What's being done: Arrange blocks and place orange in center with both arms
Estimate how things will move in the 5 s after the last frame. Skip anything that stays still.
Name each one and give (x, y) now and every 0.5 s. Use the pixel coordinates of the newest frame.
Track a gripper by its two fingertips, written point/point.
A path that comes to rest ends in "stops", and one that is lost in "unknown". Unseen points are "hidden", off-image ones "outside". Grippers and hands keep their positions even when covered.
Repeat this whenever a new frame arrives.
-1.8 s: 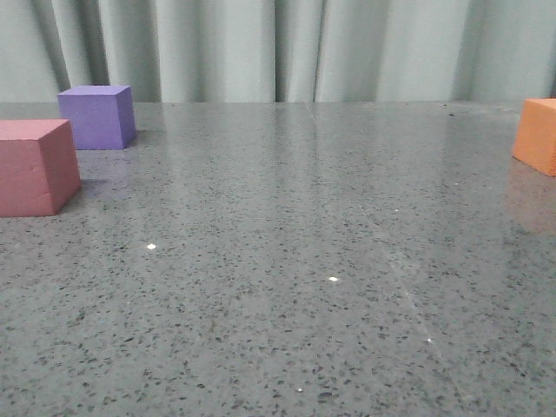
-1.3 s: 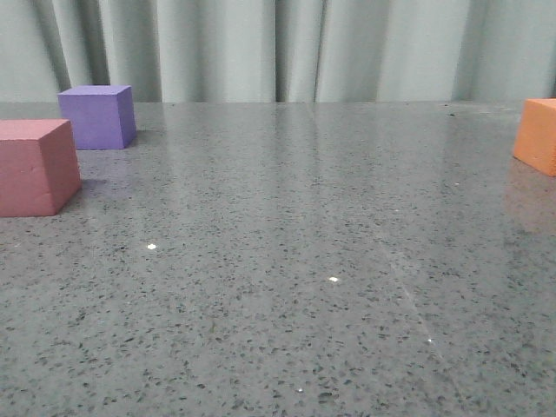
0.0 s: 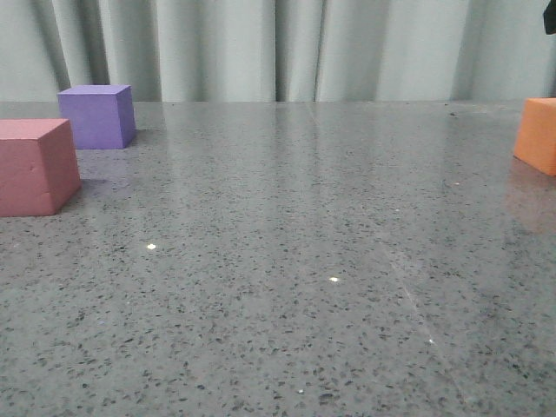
orange block: (542, 136) (542, 136) (542, 136) (540, 130) (490, 123) (369, 119) (292, 119) (279, 127) (266, 135) stops
robot's right gripper: outside (534, 58)/outside (530, 92)/outside (532, 133)/outside (471, 83)/(520, 82) (326, 85)/(374, 90) (247, 123)/(295, 126) (236, 124)/(299, 127) outside outside outside

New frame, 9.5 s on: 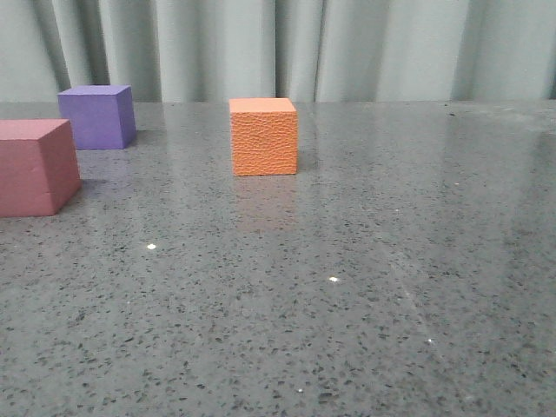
orange block: (263, 136) (263, 136) (263, 136) (263, 136) (263, 136) (263, 136) (263, 136) (252, 116) (172, 4) (35, 23) (40, 49)
robot's left gripper: outside outside outside (241, 29)/(310, 23) (223, 47)/(293, 40) (226, 93)/(294, 90) (230, 133)/(293, 131) (235, 111)/(276, 111) outside (6, 3)/(58, 7) (19, 39)/(67, 41)

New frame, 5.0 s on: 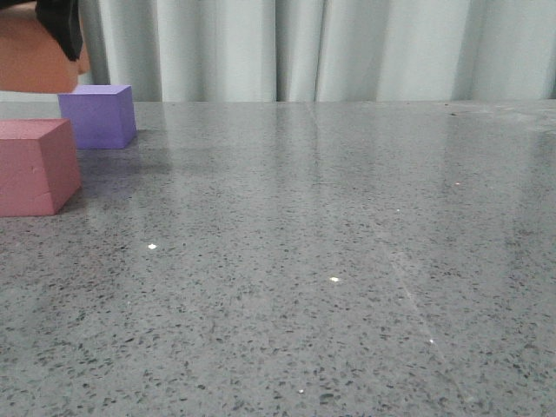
orange block: (40, 49) (57, 93) (67, 122) (70, 133) (82, 136) stops
robot's left gripper: (19, 39)/(67, 41) (47, 85)/(91, 88) (54, 112)/(97, 114) (55, 125)/(105, 126) (66, 123)/(120, 124) (53, 112)/(109, 114) outside outside outside outside outside

